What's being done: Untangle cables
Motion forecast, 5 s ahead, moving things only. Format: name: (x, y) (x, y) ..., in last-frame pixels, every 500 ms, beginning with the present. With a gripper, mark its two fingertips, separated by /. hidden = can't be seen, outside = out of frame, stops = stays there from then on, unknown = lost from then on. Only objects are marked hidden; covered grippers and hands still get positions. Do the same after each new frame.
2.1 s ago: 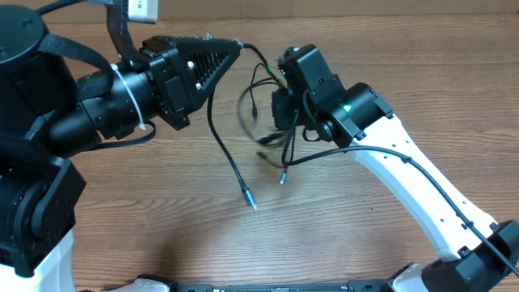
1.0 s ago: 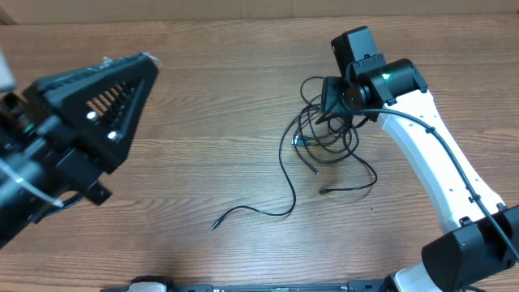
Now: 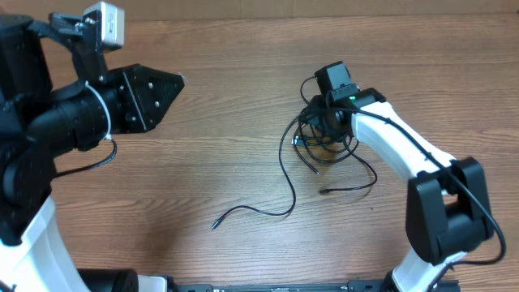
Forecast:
thick black USB cable: (319, 144) (317, 143) (304, 134) (288, 133) (275, 137) (279, 139) (284, 141) (287, 140) (287, 141) (284, 143) (284, 145)
thin black cable: (312, 162) (311, 162) (295, 158) (280, 165) (269, 175) (269, 180) (269, 185) (271, 185) (270, 188) (261, 196) (259, 198)
robot's left gripper: (179, 82)/(183, 81) (197, 84)/(200, 84) (187, 83)/(190, 83) (186, 91)/(198, 90) (209, 108)/(230, 112) (248, 126)/(267, 132) (243, 121)/(263, 130) (246, 113)/(266, 122) (257, 113)/(263, 116) (262, 126)/(266, 128) (263, 137)/(267, 139)
robot's right gripper: (310, 116)/(329, 127) (312, 121)/(313, 122) (281, 105)/(281, 105) (269, 102)/(269, 102) (298, 89)/(298, 89) (299, 95)/(299, 95) (291, 102)/(291, 102) (297, 102)/(297, 102) (290, 100)/(290, 100) (286, 105)/(286, 105) (286, 103)/(286, 103)

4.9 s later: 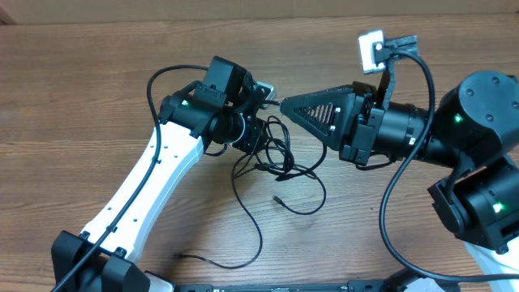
thick black USB cable: (284, 146) (284, 144) (254, 148) (227, 151) (240, 146) (238, 112) (246, 112) (254, 112) (265, 115) (267, 116) (269, 113)
thin black cable: (259, 199) (258, 197) (238, 190) (221, 186) (235, 189) (243, 154) (251, 152) (260, 151) (268, 149) (272, 148) (274, 150)
robot's left gripper: (262, 136)/(267, 139) (262, 137)/(264, 138) (232, 133)/(232, 133) (199, 132)/(199, 132) (231, 123)/(232, 123) (235, 79)/(236, 79) (257, 80)/(257, 80) (264, 74)/(264, 74) (264, 83)/(265, 83) (264, 82)/(264, 82) (257, 76)/(257, 76)
robot's right gripper: (285, 105)/(285, 105) (286, 103)/(286, 103) (346, 55)/(346, 55) (446, 46)/(449, 40) (413, 73)/(412, 74) (357, 106)/(379, 99) (318, 112)/(334, 104) (283, 120)/(298, 110) (289, 89)/(305, 83) (293, 77)/(311, 76) (281, 98)/(292, 95)

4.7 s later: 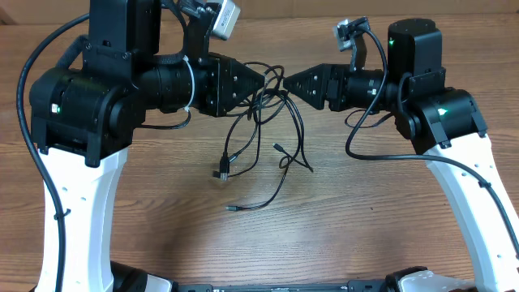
thick black USB cable: (264, 115) (274, 110) (284, 106) (285, 106) (278, 112) (267, 119) (264, 116) (261, 114) (273, 113) (270, 117) (262, 122)
thin black cable: (272, 148) (276, 151) (280, 153) (281, 153) (277, 154) (267, 158) (265, 155) (263, 153) (281, 144) (290, 145) (287, 153)
robot's left gripper: (261, 80)/(262, 80) (257, 73)/(257, 73) (260, 76)/(260, 76) (255, 77)/(257, 78) (237, 87)/(265, 94) (267, 104)/(289, 111) (260, 105)/(282, 111) (267, 108)/(268, 108) (251, 108)/(252, 108) (245, 108)/(245, 108) (258, 98)/(258, 98)
robot's right gripper: (287, 85)/(301, 83) (267, 108)/(278, 104) (284, 102)/(284, 102) (322, 101)/(322, 101) (297, 106)/(297, 106) (268, 103)/(268, 103) (264, 99)/(264, 99) (257, 91)/(257, 91) (287, 66)/(287, 66) (371, 42)/(371, 42) (354, 97)/(364, 99)

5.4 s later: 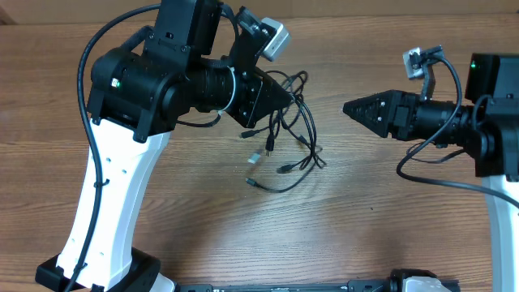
thick black USB cable: (287, 115) (302, 122) (300, 93) (343, 92) (357, 98) (286, 102) (261, 122) (260, 130) (257, 131) (256, 135) (252, 143)
thin black cable: (294, 148) (298, 161) (297, 154) (328, 153) (341, 147) (303, 140) (278, 156) (280, 162) (280, 164) (282, 166) (274, 163)
robot's left gripper: (292, 99)/(292, 100) (308, 96)/(308, 96) (295, 76)/(295, 76) (225, 48)/(225, 48) (208, 69)/(214, 70) (215, 91)/(238, 93) (227, 92)/(244, 94) (234, 91)/(237, 92) (230, 91)/(241, 92) (255, 77)/(263, 83) (234, 68)/(234, 68)
robot's right gripper: (348, 109)/(359, 109) (310, 117)/(321, 114) (323, 111)/(323, 111) (398, 102)/(398, 102) (364, 92)/(364, 92) (307, 114)/(307, 114) (279, 136)/(279, 136) (279, 138)/(279, 138) (279, 131)/(279, 131) (274, 140)/(274, 140) (280, 165)/(280, 165)

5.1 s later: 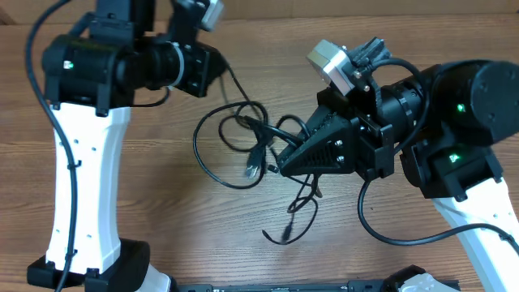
thick black USB cable: (251, 144) (255, 162) (261, 169) (262, 170) (257, 145) (258, 107) (278, 86) (275, 83) (260, 86) (272, 120) (280, 138)
thin black cable: (272, 162) (231, 150) (217, 160) (226, 173) (235, 176) (235, 160) (235, 152) (235, 152) (236, 154) (241, 162) (243, 165)
robot's left gripper: (217, 65)/(217, 65) (116, 72)/(117, 72) (80, 111)/(81, 111) (85, 122)/(112, 109) (121, 84)/(150, 61) (192, 58)/(224, 57) (203, 68)/(236, 73) (227, 66)/(227, 66) (150, 46)/(150, 46) (90, 77)/(90, 77) (90, 102)/(97, 98)
robot's right gripper: (282, 165)/(282, 165) (297, 189)/(297, 189) (300, 193)/(300, 193) (299, 191)/(299, 191) (276, 157)/(276, 157) (281, 94)/(281, 94) (299, 75)/(299, 75) (298, 95)/(298, 95) (304, 107)/(304, 107) (321, 138)/(320, 138) (336, 169)/(336, 169)

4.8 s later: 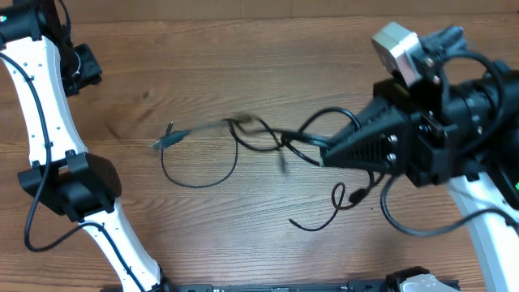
thick black USB cable: (280, 140) (280, 135) (280, 131) (291, 122) (301, 112) (284, 119) (215, 99) (213, 89) (232, 83) (255, 92) (261, 101)
robot's left gripper: (82, 93)/(97, 86) (104, 101)/(122, 90) (156, 58)/(174, 49) (230, 66)/(255, 72) (242, 72)/(266, 79) (273, 67)/(273, 67) (183, 28)/(183, 28) (144, 27)/(144, 27) (200, 52)/(200, 52) (245, 79)/(245, 79) (254, 85)/(254, 85)
robot's right gripper: (327, 151)/(327, 151) (333, 163)/(333, 163) (298, 96)/(298, 96) (302, 69)/(302, 69) (328, 47)/(328, 47) (293, 69)/(293, 69) (273, 90)/(271, 89) (284, 108)/(275, 100) (302, 59)/(295, 55) (294, 59)/(289, 54) (323, 43)/(317, 37)

